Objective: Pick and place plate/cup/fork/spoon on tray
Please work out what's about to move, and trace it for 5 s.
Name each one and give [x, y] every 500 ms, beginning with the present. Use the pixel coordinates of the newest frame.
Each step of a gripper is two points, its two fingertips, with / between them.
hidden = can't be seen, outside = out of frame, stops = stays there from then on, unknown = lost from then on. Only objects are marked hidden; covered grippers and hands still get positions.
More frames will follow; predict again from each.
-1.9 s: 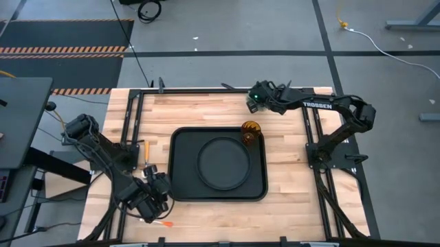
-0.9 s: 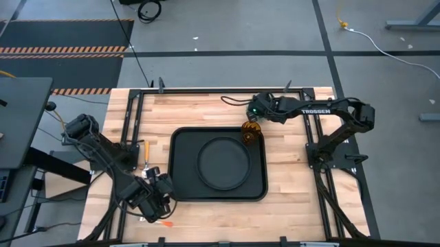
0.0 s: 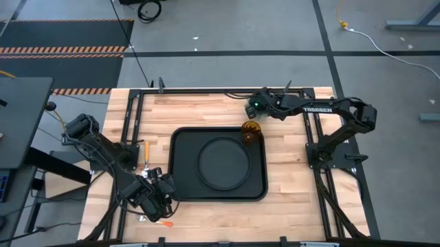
spoon with orange handle: [146, 161] [146, 161] [146, 161] [147, 161] [147, 161] [149, 162] [154, 166] [158, 169] stops
robot's left gripper: [172, 187]/[174, 197] [179, 170]/[182, 180] [150, 151]/[157, 157] [147, 155]/[153, 159] [145, 160]/[152, 164] [150, 167]/[156, 172] [155, 162]/[161, 166] [160, 164]/[165, 168] [151, 164]/[160, 170] [155, 171]/[163, 177] [155, 171]/[163, 176]
robot's right gripper: [257, 103]/[263, 100] [262, 100]/[271, 97] [257, 114]/[265, 108] [258, 135]/[265, 128] [258, 137]/[265, 130] [259, 143]/[264, 136] [259, 144]/[265, 136] [256, 156]/[260, 148] [256, 171]/[258, 164] stops

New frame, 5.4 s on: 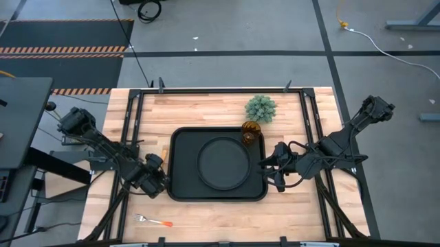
robot's left gripper: [159, 170]/[164, 174] [163, 169]/[163, 169] [160, 163]/[160, 163] [159, 167]/[162, 169] [159, 167]/[166, 171] [155, 167]/[159, 169] [154, 168]/[154, 168] [159, 161]/[159, 161] [153, 163]/[156, 164] [155, 162]/[160, 165] [157, 162]/[160, 165]
robot's right gripper: [256, 171]/[258, 163] [257, 171]/[259, 163] [255, 166]/[257, 157] [253, 161]/[255, 153] [253, 161]/[255, 153] [254, 163]/[256, 155] [255, 165]/[257, 158] [248, 164]/[250, 158] [248, 169]/[250, 163] [248, 169]/[250, 163] [249, 172]/[251, 166]

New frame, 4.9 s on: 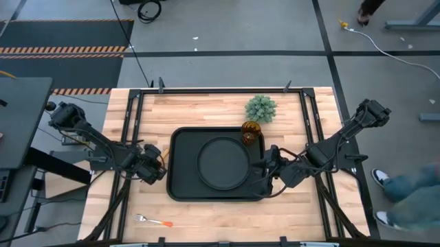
spoon with orange handle: [155, 163] [150, 170] [150, 172] [150, 171] [151, 170] [149, 173] [148, 175] [147, 176] hidden hidden hidden
robot's left gripper: [156, 161]/[160, 165] [154, 165]/[154, 165] [149, 156]/[149, 156] [150, 167]/[152, 171] [143, 173]/[148, 179] [144, 177]/[148, 182] [139, 179]/[146, 186] [133, 185]/[142, 194] [134, 184]/[143, 193] [136, 186]/[140, 191] [140, 185]/[141, 187]
robot's right gripper: [248, 171]/[250, 165] [249, 176]/[251, 170] [249, 176]/[251, 170] [250, 178]/[252, 172] [250, 178]/[252, 172] [250, 178]/[251, 171] [249, 176]/[251, 170] [249, 177]/[250, 170] [250, 179]/[251, 173] stops

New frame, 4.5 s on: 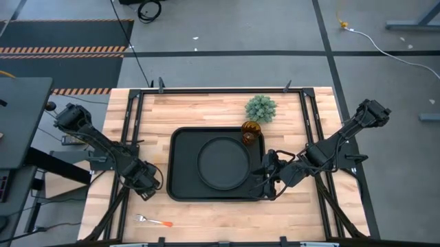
robot's left gripper: [136, 186]/[140, 191] [140, 185]/[141, 187] [142, 181]/[142, 181] [139, 177]/[141, 179] [142, 168]/[149, 178] [141, 172]/[147, 182] [138, 176]/[146, 185] [149, 187]/[155, 195] [131, 180]/[139, 190] [133, 179]/[140, 189] [138, 179]/[145, 187]
robot's right gripper: [250, 179]/[251, 173] [250, 180]/[251, 174] [250, 180]/[251, 174] [250, 180]/[251, 174] [249, 178]/[250, 172] [245, 168]/[246, 162] [244, 166]/[245, 160] [247, 173]/[248, 167] stops

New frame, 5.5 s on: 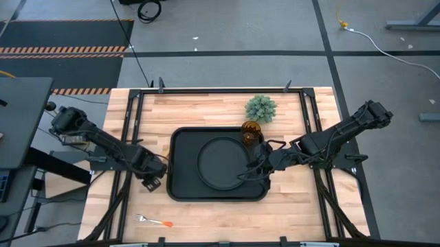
spoon with orange handle: [156, 164] [156, 164] [162, 163] [171, 162] [173, 162] [174, 161] [175, 161] [175, 161] [175, 161] [175, 161] [169, 157]
black rectangular tray: [217, 164] [217, 164] [225, 165] [238, 165] [240, 166] stops
black round plate: [223, 163] [223, 163] [230, 164] [241, 165] [242, 165] [244, 165] stops
amber goblet: [250, 132] [250, 132] [255, 133] [265, 135] [269, 135] [273, 136] stops
robot's left gripper: [146, 177]/[150, 182] [146, 173]/[153, 181] [151, 171]/[156, 179] [154, 173]/[157, 177] [157, 169]/[160, 173] [160, 161]/[162, 172] [173, 163]/[173, 175] [166, 160]/[169, 170] [162, 162]/[166, 172] [163, 164]/[165, 170] [160, 157]/[163, 164]

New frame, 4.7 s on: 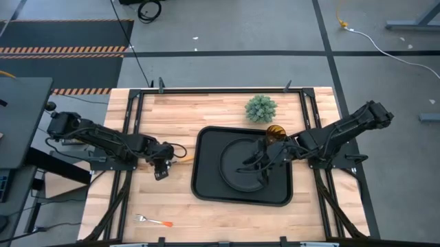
spoon with orange handle: [175, 161] [164, 154] [164, 154] [174, 154] [189, 166] [203, 165] [208, 167] [206, 163] stops
robot's left gripper: [164, 163]/[166, 170] [150, 155]/[154, 161] [149, 156]/[153, 162] [158, 153]/[159, 162] [174, 153]/[171, 162] [198, 145]/[192, 149] [212, 149]/[205, 149] [217, 148]/[209, 150] [211, 141]/[203, 141] [214, 144]/[205, 148] [196, 137]/[188, 144]
robot's right gripper: [243, 170]/[244, 164] [242, 169]/[242, 162] [242, 161]/[242, 154] [243, 161]/[244, 154] [249, 162]/[250, 155] [252, 156]/[254, 149] [255, 161]/[257, 154] [256, 161]/[257, 154] [260, 169]/[261, 162] [256, 161]/[257, 154] [250, 144]/[253, 137]

